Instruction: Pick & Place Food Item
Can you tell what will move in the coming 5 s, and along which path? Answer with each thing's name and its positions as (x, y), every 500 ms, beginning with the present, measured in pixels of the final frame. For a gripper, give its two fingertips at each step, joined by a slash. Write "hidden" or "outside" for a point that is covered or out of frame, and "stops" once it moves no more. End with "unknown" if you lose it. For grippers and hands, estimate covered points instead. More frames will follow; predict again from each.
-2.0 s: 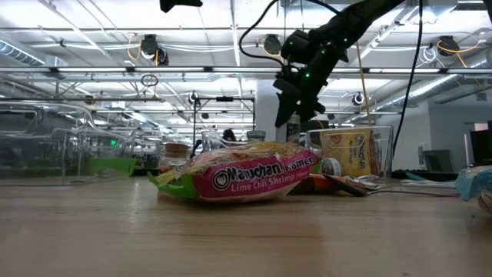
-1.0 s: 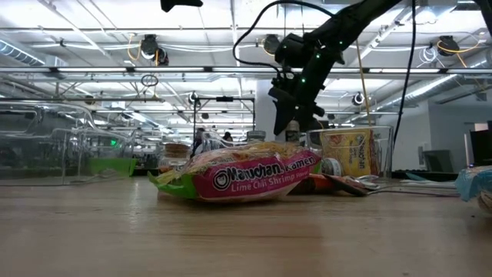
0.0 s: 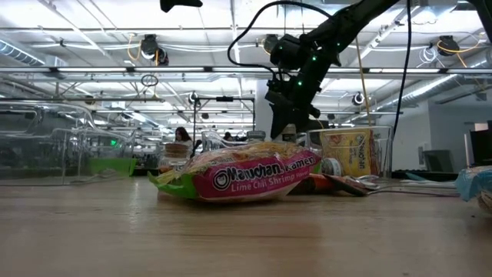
robot's left gripper: (202, 5)/outside (202, 5)/outside (202, 5)/outside (202, 5)/outside (202, 5)/outside (202, 5)/outside (202, 5)/outside (202, 4)/outside outside outside (190, 21)/outside
robot's right gripper: (274, 136)/(286, 138) (272, 137)/(284, 138) (275, 144)/(287, 145) (274, 145)/(287, 147) (271, 143)/(284, 146) (271, 144)/(284, 146) (267, 128)/(281, 132) (266, 74)/(278, 83) (256, 42)/(267, 60) (259, 13)/(262, 42) outside/(251, 27)

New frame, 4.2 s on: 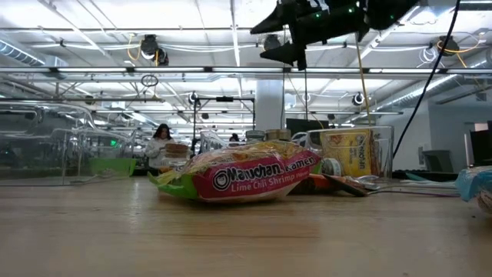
robot's left gripper: outside (170, 7)/outside (178, 26)/outside (84, 42)/outside outside/(5, 22) outside outside/(0, 69) outside/(19, 106) outside (12, 140)/outside outside
robot's right gripper: (252, 30)/(260, 53) (257, 6)/(259, 36) outside/(246, 22) outside/(246, 14) outside/(260, 5) outside/(262, 2) outside outside/(263, 1) outside outside/(262, 2) outside

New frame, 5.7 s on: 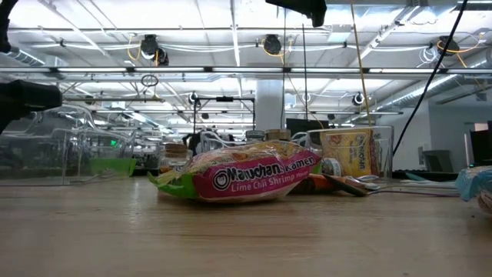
robot's left gripper: outside outside outside (90, 42)/(89, 41) outside outside outside outside outside outside outside
robot's right gripper: outside outside/(266, 0) outside outside outside outside outside outside outside outside outside

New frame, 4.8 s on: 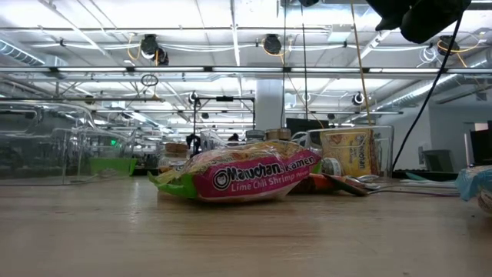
gold metal spoon: hidden hidden hidden hidden hidden (275, 48) (272, 45) (271, 42) (269, 36) stops
robot's left gripper: outside outside outside outside outside outside (254, 25)/(258, 12) (260, 47)/(260, 43) (260, 44)/(260, 41) (262, 42)/(262, 41) (263, 40)/(263, 40)
robot's right gripper: outside outside outside outside (326, 13)/(326, 13) (317, 65)/(317, 65) (311, 65)/(311, 65) (309, 63)/(309, 63) (306, 59)/(306, 59) stops

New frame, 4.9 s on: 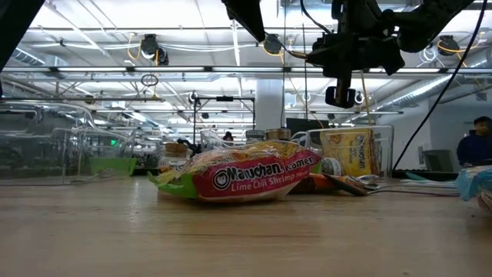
gold metal spoon: (268, 35) (269, 34) (246, 13) (198, 8) (162, 27) (137, 65) (117, 83) (106, 106) (104, 127) (105, 137) (108, 148)
robot's left gripper: (263, 41)/(263, 40) (262, 39)/(263, 38) (235, 12)/(236, 11) outside (150, 19)/(152, 19) (123, 60)/(126, 59) (93, 78)/(95, 78) (92, 95)/(94, 96) (90, 122)/(91, 122) (91, 136)/(91, 136) (96, 150)/(96, 150)
robot's right gripper: (307, 58)/(307, 58) (303, 44)/(302, 56) (304, 18)/(299, 39) (311, 2)/(305, 21) outside/(303, 19) outside/(303, 20) outside/(303, 20) (307, 4)/(301, 24) stops

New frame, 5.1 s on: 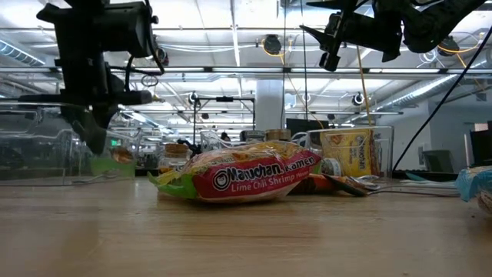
gold metal spoon: (108, 151) (108, 164) (102, 170) (96, 172) (98, 175) stops
robot's left gripper: (97, 154)/(97, 154) (95, 168)/(95, 168) (86, 174)/(88, 174) (80, 174)/(88, 174) (73, 167)/(96, 165) (106, 98)/(120, 87) outside outside outside (208, 14)/outside (210, 50)/(203, 19)
robot's right gripper: (307, 5)/(301, 24) (305, 7)/(300, 27) (304, 9)/(299, 28) (304, 9)/(299, 28) (304, 9)/(299, 29) (302, 11)/(298, 30) outside/(291, 11) outside/(288, 3) outside/(280, 10) outside outside

